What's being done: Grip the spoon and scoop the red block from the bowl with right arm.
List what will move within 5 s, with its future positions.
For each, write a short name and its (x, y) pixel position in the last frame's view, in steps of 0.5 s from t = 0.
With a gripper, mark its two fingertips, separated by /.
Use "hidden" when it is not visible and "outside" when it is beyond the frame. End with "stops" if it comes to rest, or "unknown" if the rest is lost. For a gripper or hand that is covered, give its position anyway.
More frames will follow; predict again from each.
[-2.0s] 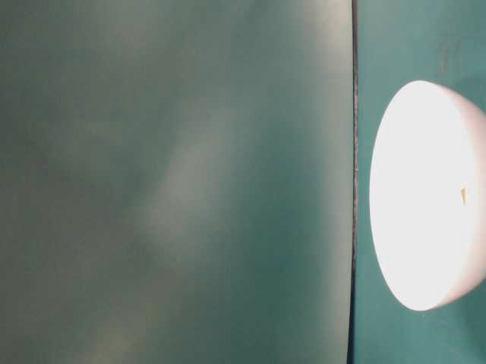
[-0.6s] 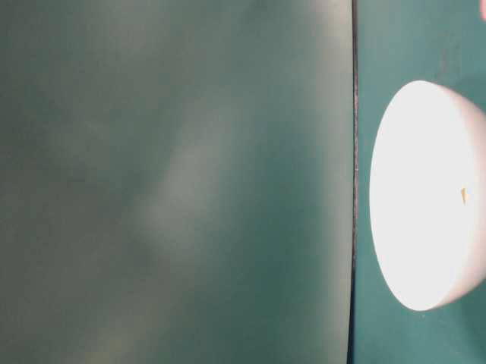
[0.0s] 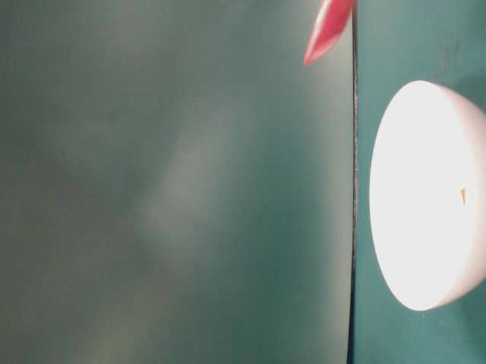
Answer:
red plastic spoon: (331, 23) (257, 60) (305, 90) (355, 119) (383, 104) (409, 107) (411, 134) (408, 166) (404, 197) (397, 181) (391, 164)
small red block: (470, 199) (470, 199) (470, 199) (470, 199) (470, 199) (471, 201) (463, 221) (453, 245) (443, 268) (428, 249) (414, 229)
robot's right gripper: outside outside (243, 13)/(253, 36) (302, 79)/(307, 94) (337, 67)/(335, 72) (369, 81)/(363, 85) (377, 124)/(370, 125) (367, 155)/(360, 152) (365, 168)/(358, 166) (377, 149)/(370, 146) (368, 124)/(363, 124)

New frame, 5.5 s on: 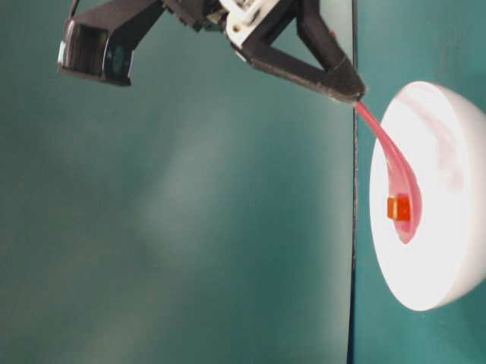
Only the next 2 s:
red plastic spoon: (384, 148) (337, 160) (263, 161) (177, 154) (156, 154)
small red block: (399, 209) (344, 223) (262, 226) (171, 219) (151, 219)
robot's right gripper: (357, 99)/(351, 101) (341, 108)/(336, 111) (245, 99)/(253, 105) (142, 91)/(163, 98) (131, 95)/(152, 102)

